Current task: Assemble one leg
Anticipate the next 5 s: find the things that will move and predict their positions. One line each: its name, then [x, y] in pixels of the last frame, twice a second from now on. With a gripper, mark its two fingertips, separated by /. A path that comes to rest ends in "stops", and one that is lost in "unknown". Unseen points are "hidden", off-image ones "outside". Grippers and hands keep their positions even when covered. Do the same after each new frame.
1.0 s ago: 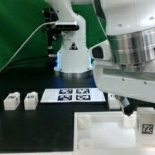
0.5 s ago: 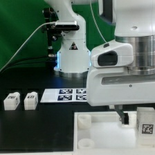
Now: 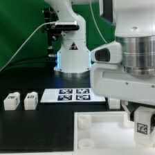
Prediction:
gripper: [137, 121]/[153, 124] [141, 120]/[146, 128] [136, 120]/[153, 131] [128, 120]/outside [132, 124]/outside [141, 122]/outside [146, 120]/[151, 129] [145, 119]/outside [138, 118]/outside [125, 122]/outside [135, 121]/[151, 122]

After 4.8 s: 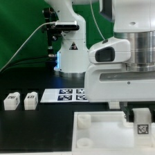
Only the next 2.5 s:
white table leg with markers: [143, 127] [144, 127] [146, 129] [145, 128] [145, 128] [144, 128]
white square tabletop: [113, 132] [114, 132] [115, 130] [114, 128] [114, 126] [113, 132]
gripper: [132, 121]/[153, 121] [136, 120]/[150, 124] [139, 117]/[142, 125] [142, 116]/[140, 125] [142, 116]/[139, 125] [150, 110]/[147, 129]

